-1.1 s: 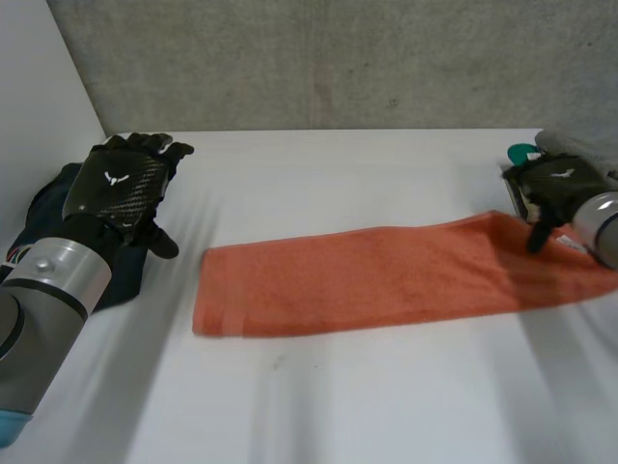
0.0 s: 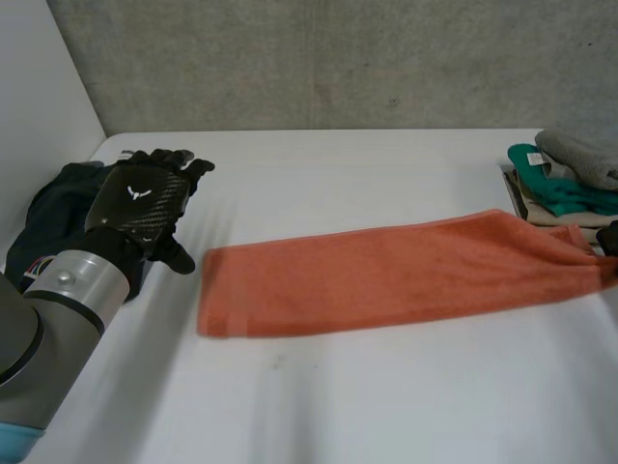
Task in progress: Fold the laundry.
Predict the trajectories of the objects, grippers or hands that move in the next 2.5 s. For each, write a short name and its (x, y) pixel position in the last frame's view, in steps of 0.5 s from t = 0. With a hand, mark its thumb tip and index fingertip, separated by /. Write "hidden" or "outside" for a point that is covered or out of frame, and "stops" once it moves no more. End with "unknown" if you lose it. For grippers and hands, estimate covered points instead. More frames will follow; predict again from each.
orange towel: (408, 275) (353, 277) (313, 281) (311, 282) (308, 280) (322, 282)
left robot hand: (190, 268)/(212, 166) (145, 257)/(156, 154) (186, 288)/(204, 185) (259, 328)/(289, 231) (200, 293)/(204, 207) (202, 296)/(213, 205)
right robot hand: (614, 267)/(599, 237) (380, 279)/(363, 251) (301, 314)/(273, 265) (406, 322)/(372, 246) (411, 311)/(386, 254) (435, 298)/(415, 251)

